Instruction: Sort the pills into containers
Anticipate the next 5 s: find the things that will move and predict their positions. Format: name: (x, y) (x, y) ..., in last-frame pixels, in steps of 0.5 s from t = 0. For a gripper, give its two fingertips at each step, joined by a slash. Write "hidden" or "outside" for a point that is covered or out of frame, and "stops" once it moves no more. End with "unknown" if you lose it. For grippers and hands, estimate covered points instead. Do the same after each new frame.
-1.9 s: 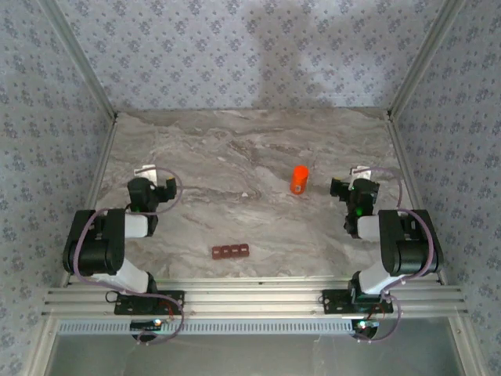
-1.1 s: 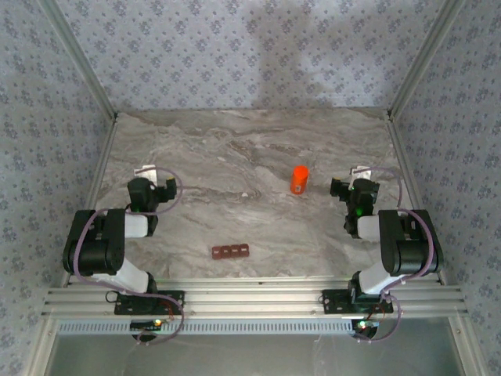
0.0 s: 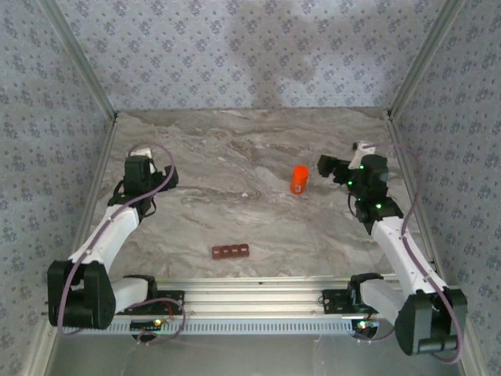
brown pill organizer: (230, 251) (230, 251) (230, 251) (230, 251) (230, 248) (230, 246) (233, 238) (237, 225) (241, 212) (241, 210) (239, 209)
robot's left gripper: (142, 177)/(169, 170) (143, 194)/(168, 182) (149, 195)/(173, 181) (148, 193)/(172, 180) (149, 192)/(173, 180) (149, 192)/(173, 180) (151, 193)/(174, 181) (162, 197)/(181, 183) (199, 198)/(215, 187) (214, 196)/(229, 187) (220, 198)/(235, 190)
robot's right gripper: (324, 156)/(350, 161) (253, 222)/(272, 205) (244, 252)/(255, 229) (232, 260)/(239, 236) (234, 258)/(239, 240) (233, 254)/(237, 241) (233, 253)/(237, 242) (241, 234)/(247, 227) (239, 215)/(247, 211) (237, 214)/(245, 211) (233, 213)/(241, 209)

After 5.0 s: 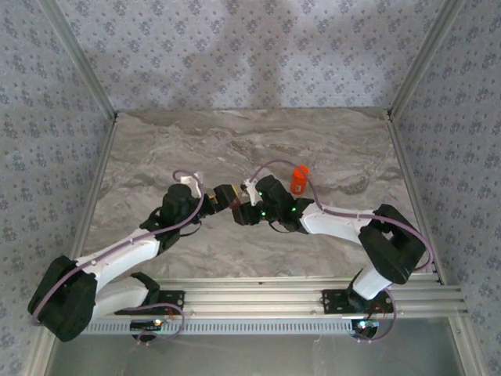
robot's left gripper: (220, 198)/(235, 190) (223, 196)/(238, 188) (223, 196)/(239, 188) (224, 195)/(240, 185) (227, 183)/(239, 175) (218, 197)/(233, 187) (220, 198)/(235, 187) (222, 195)/(237, 185) (222, 196)/(237, 185) (225, 196)/(239, 184) (225, 193)/(238, 180)

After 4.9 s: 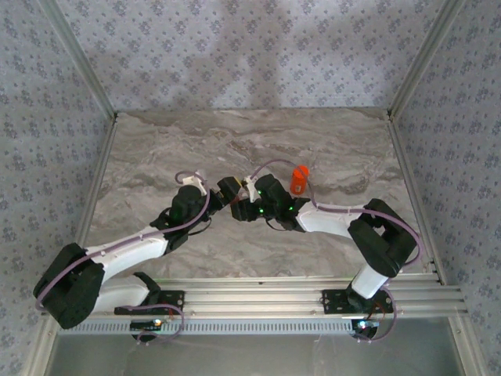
brown pill organizer: (236, 204) (235, 210) (242, 206) (242, 208) (240, 209) (239, 208) (238, 208) (238, 209) (239, 209) (240, 210) (243, 218)
robot's left gripper: (225, 193)/(239, 181) (228, 179)/(238, 168) (224, 192)/(236, 180) (225, 194)/(237, 182) (226, 194)/(238, 182) (224, 197)/(236, 185) (224, 198)/(237, 186) (225, 196)/(238, 184) (226, 196)/(240, 184) (234, 190)/(247, 178) (220, 184)/(233, 170)
robot's right gripper: (231, 210)/(239, 207) (230, 216)/(238, 213) (239, 209)/(247, 206) (236, 213)/(244, 210) (235, 215)/(242, 212) (234, 212)/(241, 209) (232, 213)/(240, 210) (233, 214)/(240, 211) (233, 215)/(241, 212) (235, 212)/(242, 210) (238, 224)/(245, 221)

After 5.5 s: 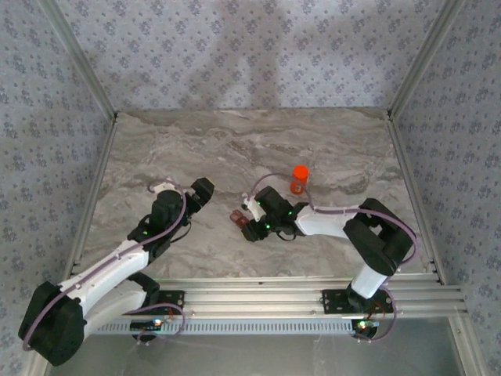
brown pill organizer: (246, 226) (252, 222) (258, 218) (261, 217) (261, 218) (259, 219) (257, 221) (257, 224) stops
robot's left gripper: (196, 198)/(210, 182) (196, 200)/(212, 184) (201, 196)/(219, 182) (198, 200)/(219, 189) (198, 203)/(218, 193) (198, 202)/(219, 191) (199, 203)/(219, 192) (201, 202)/(222, 192) (211, 203)/(238, 204) (218, 214)/(244, 226) (213, 219)/(238, 231)
robot's right gripper: (245, 233)/(251, 227) (244, 236)/(254, 227) (261, 227)/(272, 220) (264, 215)/(276, 211) (254, 200)/(263, 199) (252, 200)/(257, 200) (237, 210)/(241, 210) (228, 213)/(234, 213) (254, 201)/(268, 199) (264, 220)/(279, 216) (262, 220)/(276, 215)

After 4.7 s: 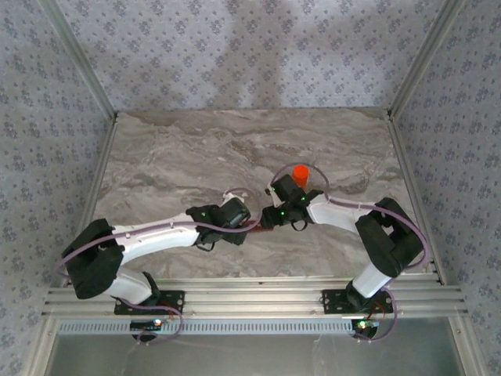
robot's left gripper: (214, 217)/(240, 229) (213, 218)/(239, 229) (211, 214)/(237, 223) (218, 223)/(243, 234) (212, 222)/(237, 231) (206, 215)/(232, 223) (207, 202)/(233, 208) (211, 202)/(237, 208) (208, 183)/(235, 184) (200, 166)/(226, 156) (197, 156)/(219, 137)
robot's right gripper: (263, 221)/(278, 216) (261, 220)/(275, 216) (260, 219)/(273, 215) (259, 219)/(272, 215) (259, 219)/(272, 215) (258, 219)/(269, 215) (257, 218)/(268, 215) (256, 218)/(268, 215) (260, 216)/(272, 212) (282, 167)/(301, 167) (294, 163)/(313, 163)

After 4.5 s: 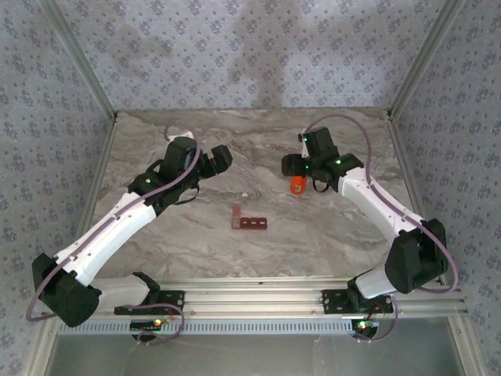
orange pill bottle: (299, 179) (299, 180) (300, 180) (300, 180) (298, 178) (285, 178) (267, 176) (266, 178) (269, 183) (268, 186) (265, 188)
robot's left gripper: (200, 165)/(225, 154) (197, 155)/(220, 136) (199, 157)/(222, 138) (202, 157)/(225, 138) (194, 167)/(218, 150) (186, 176)/(214, 171) (205, 178)/(229, 192) (227, 183)/(244, 201) (245, 185)/(259, 207) (252, 185)/(264, 205) (254, 186)/(264, 204)
robot's right gripper: (286, 165)/(305, 165) (293, 163)/(313, 164) (293, 169)/(309, 169) (292, 173)/(309, 174) (294, 176)/(307, 176) (279, 171)/(292, 170) (260, 167)/(271, 167) (262, 169)/(272, 170) (267, 176)/(275, 177) (262, 181)/(270, 182) (257, 185)/(265, 186)

